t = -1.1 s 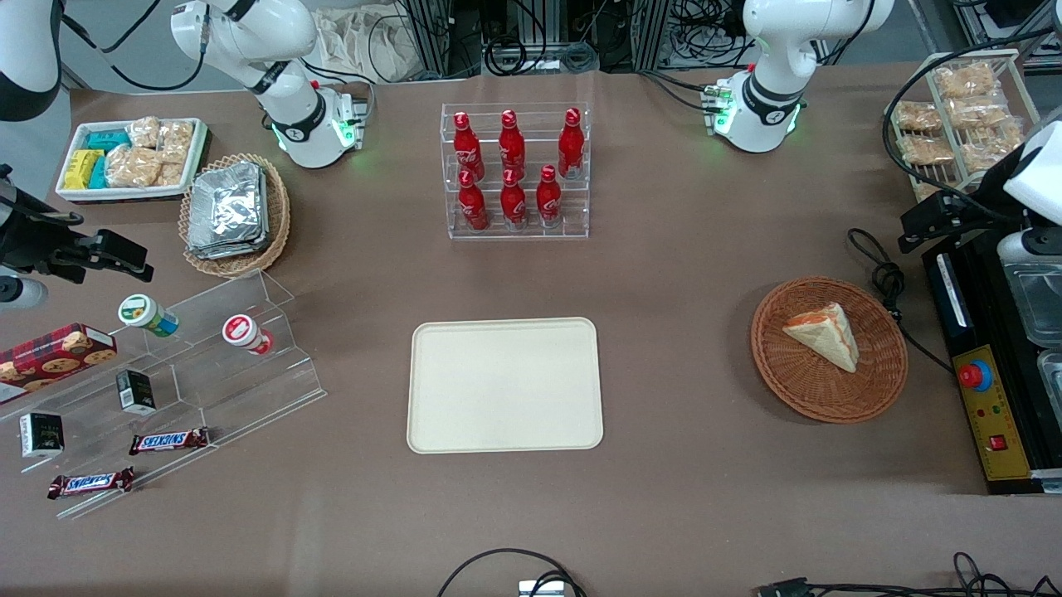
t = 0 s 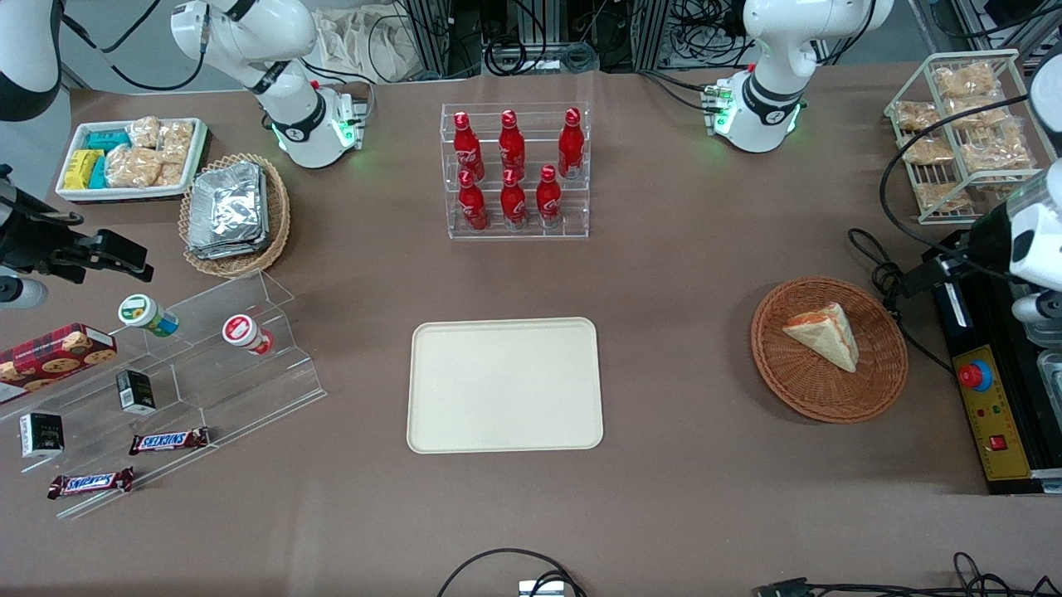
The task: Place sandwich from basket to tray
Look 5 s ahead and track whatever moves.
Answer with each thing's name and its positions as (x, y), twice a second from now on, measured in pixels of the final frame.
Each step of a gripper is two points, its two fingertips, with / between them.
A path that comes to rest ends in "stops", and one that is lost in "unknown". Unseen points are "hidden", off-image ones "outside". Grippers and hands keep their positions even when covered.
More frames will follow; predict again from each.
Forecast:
wrapped triangular sandwich: (826, 335) (826, 335) (826, 335) (826, 335) (826, 335) (826, 335) (824, 338) (838, 330) (782, 345) (724, 361) (659, 371)
gripper: (904, 292)/(957, 271) (864, 324)/(900, 294) (836, 328)/(865, 297) (823, 334)/(848, 303) (818, 339)/(841, 309) (819, 336)/(831, 321) (819, 330)/(825, 324) (833, 313)/(842, 310) (807, 320)/(819, 319) (736, 335)/(748, 335) (642, 342)/(653, 342)

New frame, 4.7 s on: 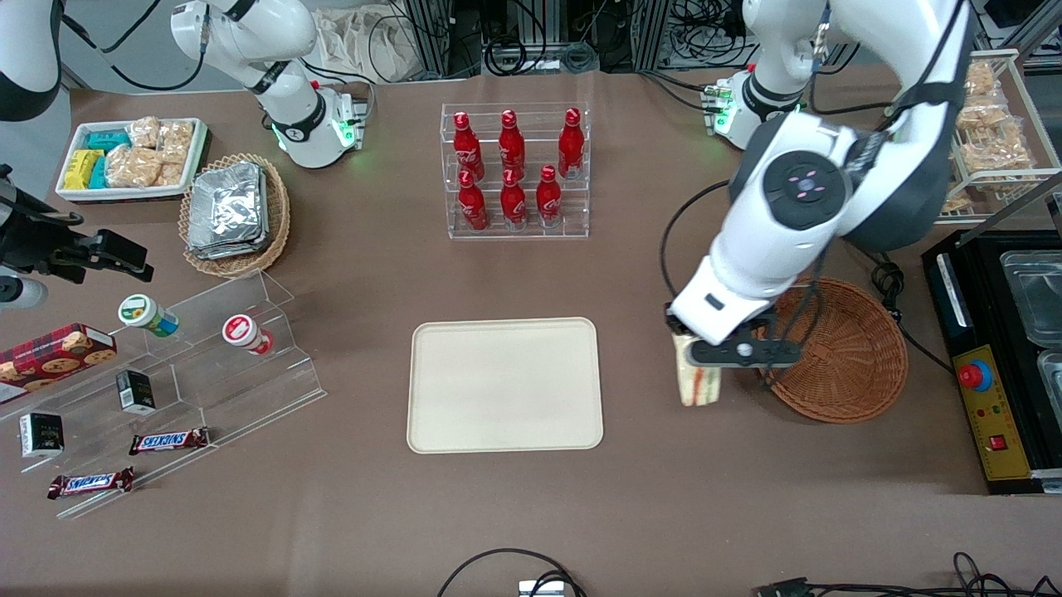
wrapped triangular sandwich: (697, 368) (624, 374) (576, 380) (568, 384) stops
gripper: (691, 339)/(702, 339) (609, 345)/(620, 346) (578, 359)/(588, 359) (566, 368)/(575, 369) (564, 370)/(572, 370) (552, 375)/(575, 375) (536, 383)/(581, 377) (567, 390)/(617, 377) (659, 404)/(712, 379) (777, 403)/(833, 373) (866, 365)/(931, 346)

